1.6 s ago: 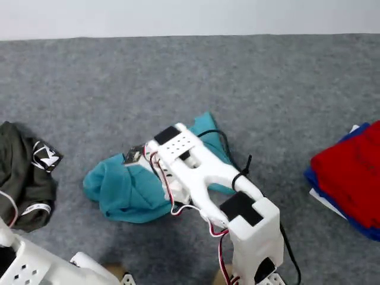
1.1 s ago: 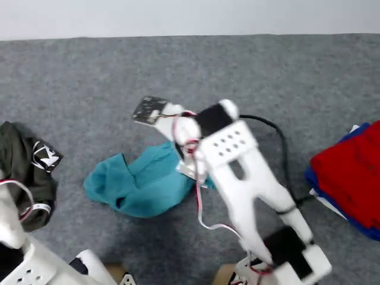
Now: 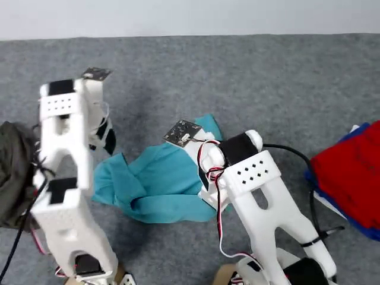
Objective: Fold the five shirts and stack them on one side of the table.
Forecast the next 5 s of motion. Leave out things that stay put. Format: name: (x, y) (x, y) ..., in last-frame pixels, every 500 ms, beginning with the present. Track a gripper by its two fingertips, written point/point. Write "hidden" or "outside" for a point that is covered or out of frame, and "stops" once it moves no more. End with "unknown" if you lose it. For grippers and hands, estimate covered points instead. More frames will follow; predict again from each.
teal printed T-shirt: (164, 177) (164, 177) (164, 177) (163, 176) (170, 152) (167, 138) (157, 155) (160, 161) (171, 153) (179, 145) (178, 139)
left gripper: (111, 155)/(94, 150) (119, 157)/(106, 153) (126, 159)/(118, 156) (114, 140)/(108, 138) (94, 114)/(88, 113) (47, 84)/(40, 83) (9, 96)/(6, 97) (27, 106)/(26, 106) (72, 94)/(68, 94) (108, 84)/(101, 82) (109, 77)/(98, 75)
right gripper: (220, 202)/(224, 199) (220, 202)/(224, 199) (220, 202)/(224, 199) (220, 202)/(224, 199) (247, 168)/(252, 165) (279, 117)/(285, 113) (294, 101)/(303, 94) (286, 97)/(295, 91) (265, 89)/(272, 85) (249, 82)/(255, 79) (253, 78)/(263, 74)

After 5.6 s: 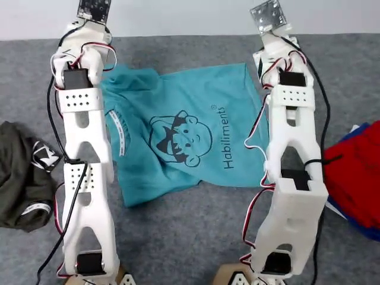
teal printed T-shirt: (178, 131) (178, 131) (178, 131) (178, 131) (177, 128) (175, 123) stops
left gripper: (110, 69)/(94, 67) (106, 65)/(90, 63) (105, 67)/(93, 65) (100, 101)/(90, 98) (92, 127)/(82, 124) (81, 138)/(71, 136) (75, 144)/(64, 142) (75, 144)/(64, 142) (76, 147)/(65, 145) (78, 149)/(68, 148) (81, 148)/(70, 147)
right gripper: (257, 72)/(273, 68) (261, 78)/(275, 73) (257, 95)/(270, 89) (251, 120)/(264, 114) (244, 128)/(255, 122) (238, 118)/(247, 113) (234, 110)/(242, 106) (232, 106)/(243, 100) (251, 131)/(264, 123) (263, 140)/(273, 133) (252, 130)/(261, 124)

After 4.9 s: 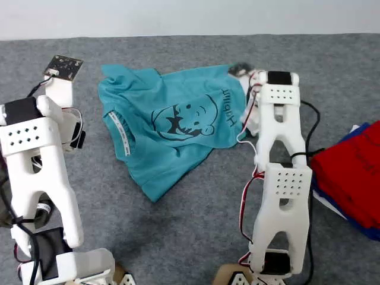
teal printed T-shirt: (176, 120) (176, 120) (176, 120) (176, 120) (176, 120) (174, 119) (173, 119) (173, 119) (173, 119) (174, 117) (178, 107)
left gripper: (81, 148)/(70, 147) (81, 148)/(70, 147) (84, 152)/(73, 150) (87, 155)/(76, 153) (89, 163)/(78, 159) (112, 164)/(102, 160) (130, 177)/(117, 170) (145, 193)/(130, 183) (161, 210)/(142, 195) (155, 190)/(144, 184) (138, 148)/(132, 147)
right gripper: (254, 137)/(262, 132) (243, 101)/(256, 94) (251, 125)/(265, 116) (259, 150)/(273, 138) (261, 148)/(269, 142) (249, 126)/(254, 122) (249, 121)/(253, 118) (251, 121)/(256, 118) (254, 121)/(259, 118) (257, 121)/(261, 118) (269, 114)/(274, 111)

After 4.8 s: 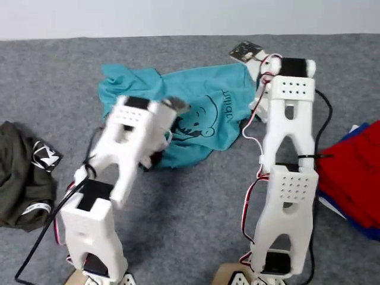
teal printed T-shirt: (175, 113) (181, 97) (181, 106) (180, 111) (180, 115) (178, 118) stops
left gripper: (151, 167)/(145, 166) (118, 119)/(112, 118) (112, 126)/(106, 125) (114, 130)/(108, 128) (115, 132)/(109, 130) (118, 137)/(112, 135) stops
right gripper: (261, 121)/(265, 118) (281, 103)/(286, 100) (272, 114)/(280, 109) (259, 134)/(272, 127) (242, 151)/(258, 141) (231, 154)/(245, 146) (232, 155)/(241, 150) (236, 146)/(246, 140) (235, 154)/(248, 145) (233, 163)/(248, 151) (233, 163)/(244, 154)

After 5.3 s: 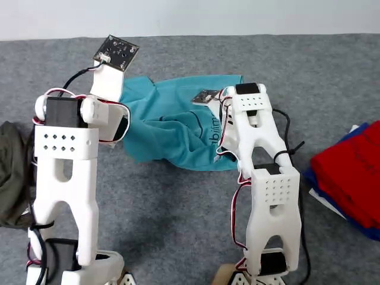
teal printed T-shirt: (178, 121) (178, 121) (178, 121) (178, 121) (178, 121) (178, 119) (179, 116) (181, 120) (180, 132) stops
left gripper: (119, 140)/(113, 138) (119, 140)/(113, 138) (119, 140)/(113, 138) (118, 140)/(112, 138) (119, 141)/(113, 139) (118, 138)/(112, 136) (114, 130)/(108, 128) (109, 124)/(103, 122) (107, 134)/(102, 132) (110, 136)/(104, 134) (110, 136)/(104, 134)
right gripper: (234, 161)/(240, 156) (237, 154)/(250, 145) (240, 172)/(254, 158) (240, 164)/(252, 150) (239, 169)/(249, 157) (244, 157)/(248, 152) (256, 143)/(260, 138) (264, 148)/(269, 142) (259, 161)/(268, 149) (223, 204)/(235, 190) (219, 204)/(230, 191)

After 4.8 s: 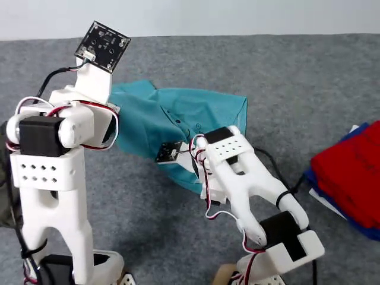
teal printed T-shirt: (180, 133) (180, 133) (180, 134) (181, 135) (181, 136) (181, 136) (179, 135) (181, 127) (178, 138) (176, 147) (180, 165)
left gripper: (110, 136)/(104, 134) (110, 136)/(104, 134) (110, 136)/(104, 134) (110, 136)/(104, 134) (110, 136)/(104, 134) (110, 136)/(104, 134) (109, 135)/(103, 133) (104, 108)/(97, 105) (66, 79)/(58, 75) (28, 85)/(18, 80) (7, 117)/(3, 115)
right gripper: (218, 205)/(231, 191) (219, 202)/(227, 192) (227, 199)/(237, 187) (229, 200)/(240, 187) (226, 202)/(237, 190) (228, 198)/(234, 191) (247, 180)/(252, 175) (277, 159)/(283, 154) (297, 140)/(304, 135) (335, 129)/(343, 125) (362, 139)/(373, 137)

